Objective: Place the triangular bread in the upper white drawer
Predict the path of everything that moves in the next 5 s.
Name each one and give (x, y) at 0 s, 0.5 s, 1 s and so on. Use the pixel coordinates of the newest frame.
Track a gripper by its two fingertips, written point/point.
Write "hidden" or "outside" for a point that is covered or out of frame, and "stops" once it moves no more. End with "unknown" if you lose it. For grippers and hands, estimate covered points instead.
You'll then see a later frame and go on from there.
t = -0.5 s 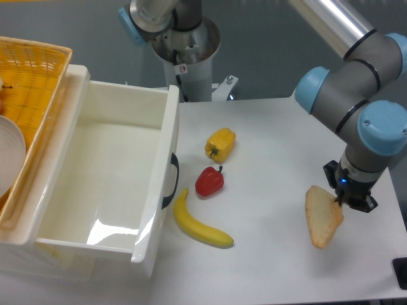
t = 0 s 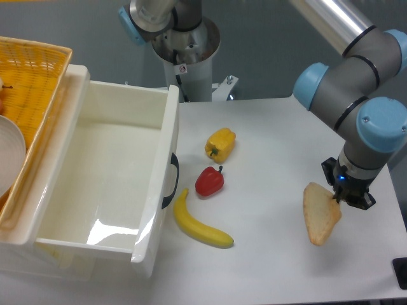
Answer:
triangular bread slice: (321, 212) (296, 200) (271, 189) (235, 174) (180, 160) (145, 156) (143, 165) (140, 174) (139, 179) stops
gripper: (338, 197)/(338, 197) (324, 190)/(324, 190) (290, 173)/(290, 173) (256, 151)/(256, 151) (192, 136)/(192, 136) (155, 136)/(155, 136) (140, 144)/(136, 139) (137, 151)/(124, 136) (164, 160)/(134, 139) (215, 160)/(175, 142) (281, 160)/(241, 143)

